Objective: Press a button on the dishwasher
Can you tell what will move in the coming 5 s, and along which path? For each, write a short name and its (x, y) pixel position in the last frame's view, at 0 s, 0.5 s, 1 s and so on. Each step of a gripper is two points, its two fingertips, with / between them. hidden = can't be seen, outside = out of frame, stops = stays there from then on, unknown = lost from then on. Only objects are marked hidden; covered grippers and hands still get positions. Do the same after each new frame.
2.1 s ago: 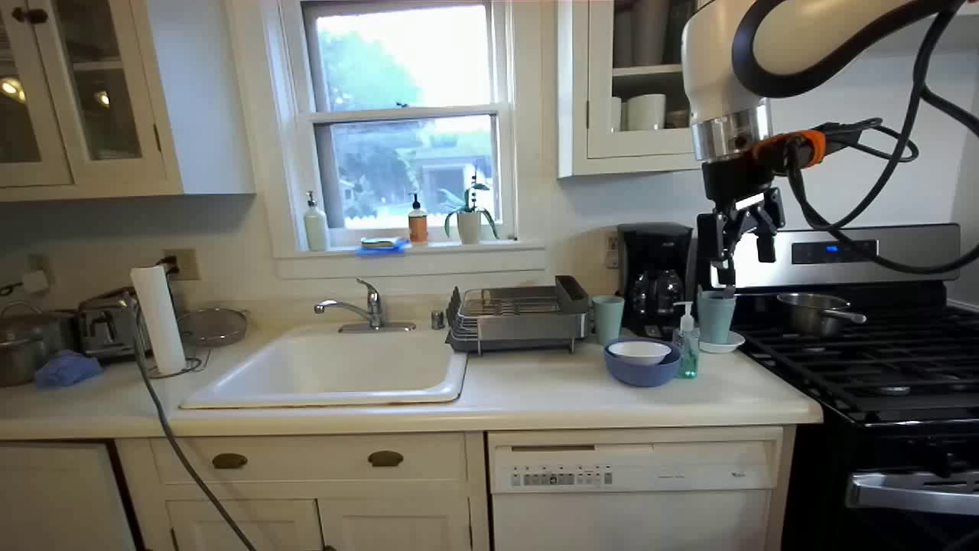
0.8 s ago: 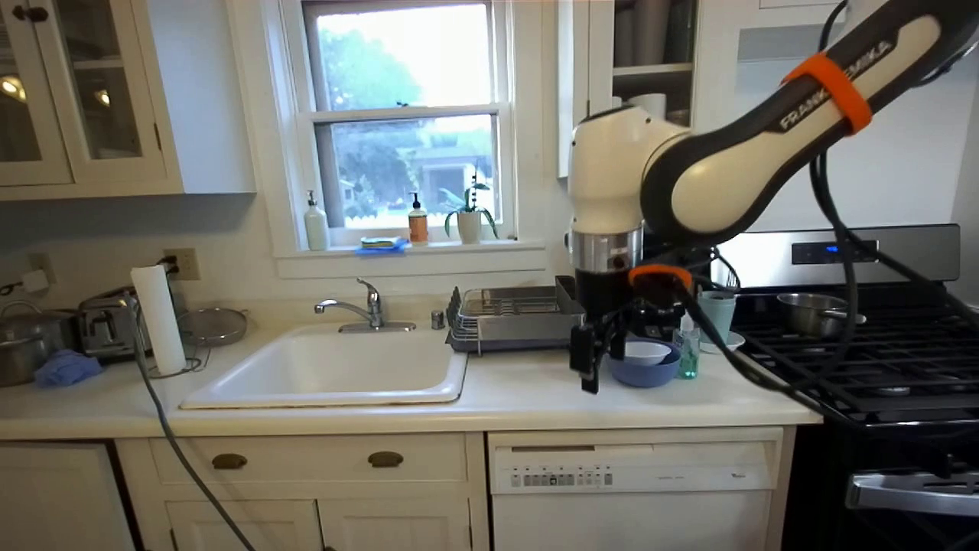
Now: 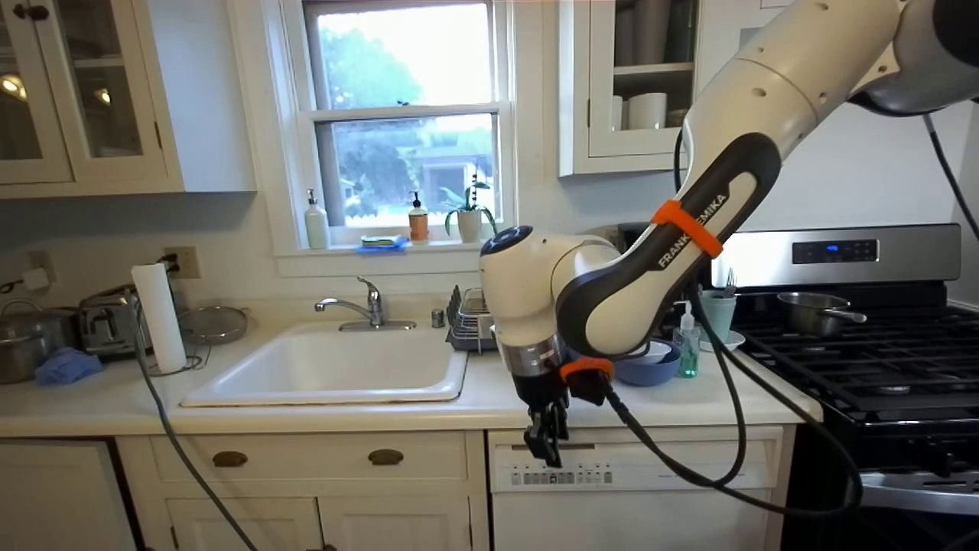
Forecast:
gripper: (560, 436)/(552, 462) (547, 466)/(546, 468) (521, 475)/(520, 477) (534, 485)/(533, 486) (538, 512)/(537, 513) (529, 500)/(528, 501) (527, 494)/(527, 495) (520, 487)/(520, 487) stops

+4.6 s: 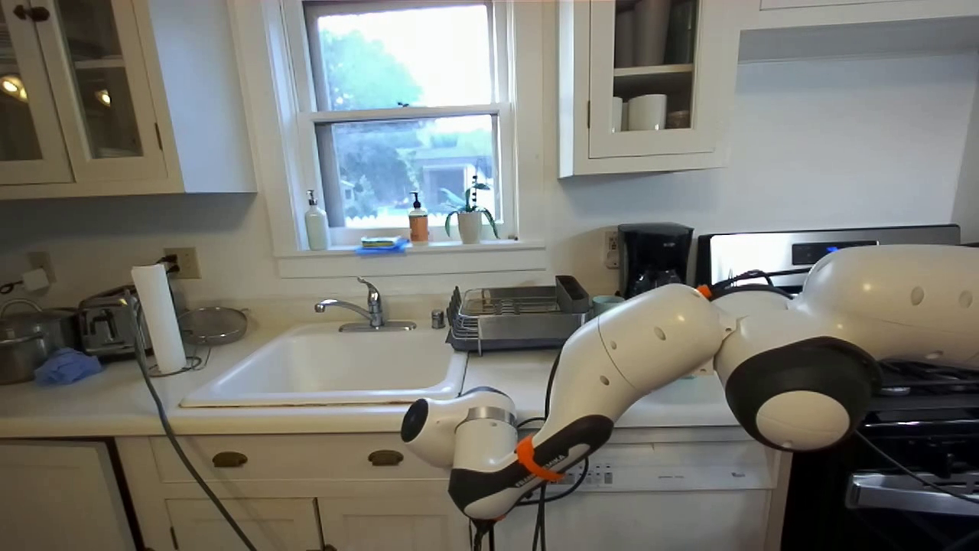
gripper: (526, 489)/(526, 490) (519, 485)/(519, 486) (513, 481)/(512, 482) (515, 481)/(515, 482) (517, 482)/(517, 483) (517, 485)/(517, 485) (517, 484)/(516, 484) (516, 483)/(516, 483) (516, 481)/(515, 481) (515, 481)/(515, 481) (500, 482)/(499, 483)

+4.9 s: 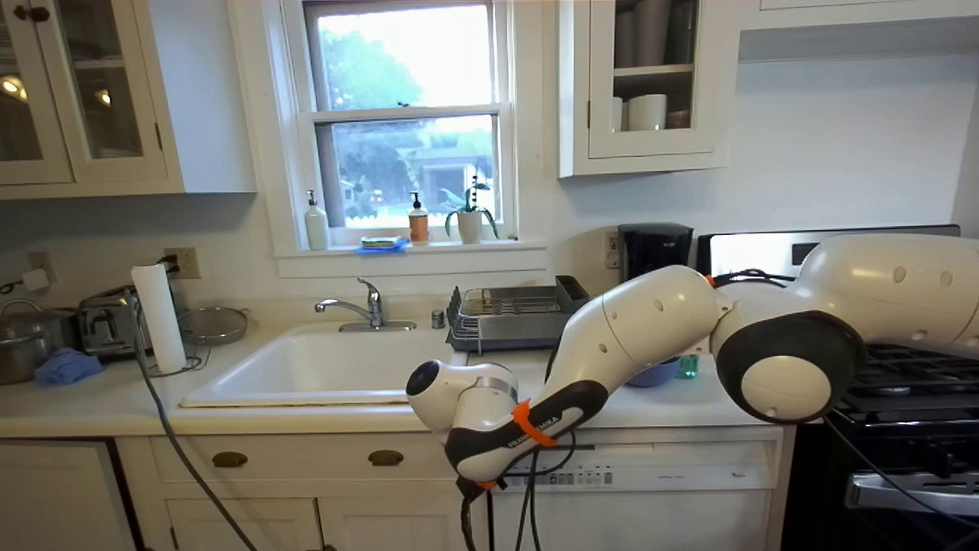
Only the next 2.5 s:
gripper: (502, 481)/(502, 481) (484, 494)/(484, 494) (496, 473)/(495, 473) (511, 431)/(510, 432) (535, 388)/(534, 388) (565, 351)/(556, 355)

